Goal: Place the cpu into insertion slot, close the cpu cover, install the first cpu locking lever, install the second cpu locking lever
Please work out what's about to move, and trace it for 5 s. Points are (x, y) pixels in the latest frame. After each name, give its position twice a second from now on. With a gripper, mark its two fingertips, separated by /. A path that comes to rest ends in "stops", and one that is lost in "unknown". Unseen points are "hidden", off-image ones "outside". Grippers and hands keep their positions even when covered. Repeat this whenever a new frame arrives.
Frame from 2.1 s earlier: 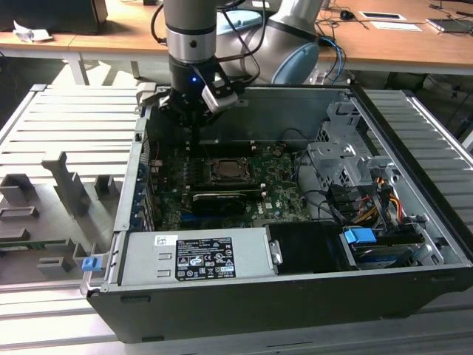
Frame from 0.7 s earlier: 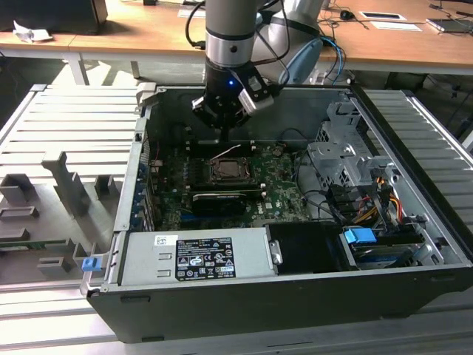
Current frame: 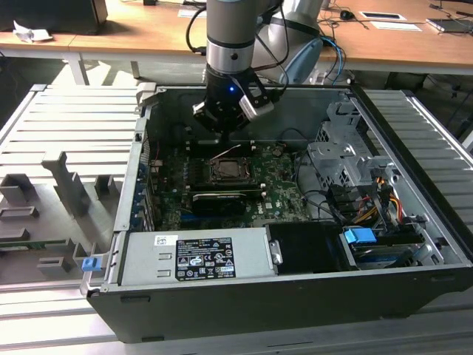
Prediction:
gripper: (224, 147)/(224, 147) (226, 150)/(225, 150) (226, 150)/(226, 150) (229, 151)/(229, 151) (231, 152)/(231, 152) (233, 153)/(232, 153) (233, 154)/(233, 154) stops

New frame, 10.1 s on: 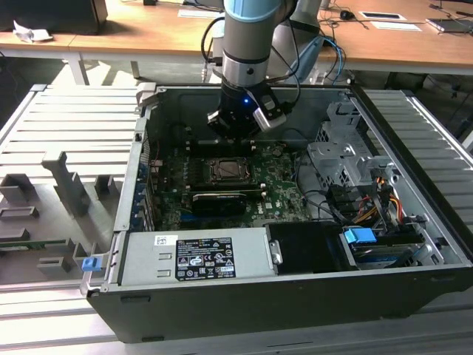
gripper: (235, 152)/(235, 152) (235, 153)/(235, 153) (235, 154)/(235, 154) (236, 150)/(236, 150) (237, 144)/(236, 144) (238, 157)/(238, 157) (239, 168)/(239, 168) (236, 173)/(236, 173) (223, 176)/(223, 176) (221, 179)/(220, 179) (216, 177)/(215, 177)

